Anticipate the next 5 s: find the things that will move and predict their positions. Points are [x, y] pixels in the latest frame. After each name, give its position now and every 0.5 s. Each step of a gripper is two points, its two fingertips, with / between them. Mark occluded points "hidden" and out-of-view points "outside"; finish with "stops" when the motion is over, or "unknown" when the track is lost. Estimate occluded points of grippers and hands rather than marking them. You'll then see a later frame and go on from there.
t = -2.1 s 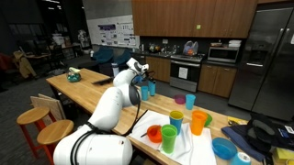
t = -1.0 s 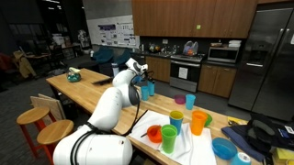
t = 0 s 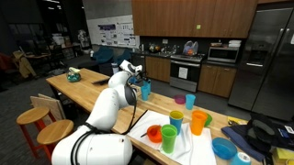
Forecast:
gripper: [150, 82]/[150, 82] [148, 82]/[147, 81] [147, 82]/[147, 82] [147, 83]/[146, 82] [147, 83]/[146, 82] [147, 83]/[145, 82] [148, 82]/[145, 80] [149, 80]/[146, 78] [149, 77]/[146, 75] [149, 69]/[146, 66] [148, 62]/[145, 61]

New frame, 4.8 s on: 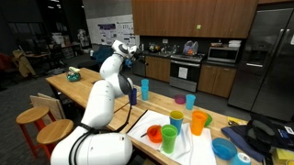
gripper: [149, 65]/[146, 63] [146, 61]/[144, 59] [146, 64]/[144, 62] [142, 65]/[140, 63] [141, 66]/[140, 63] [140, 59]/[138, 57] [140, 53]/[138, 52] [139, 42]/[139, 42] [140, 42]/[140, 41] [136, 46]/[132, 45] [136, 49]/[129, 48]

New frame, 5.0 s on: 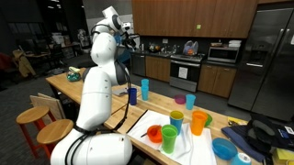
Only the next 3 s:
gripper: [136, 49]/[129, 48] [134, 53]/[126, 53] [133, 53]/[124, 54] [133, 51]/[124, 52] [140, 53]/[132, 54] [143, 55]/[136, 55] [146, 53]/[140, 54]

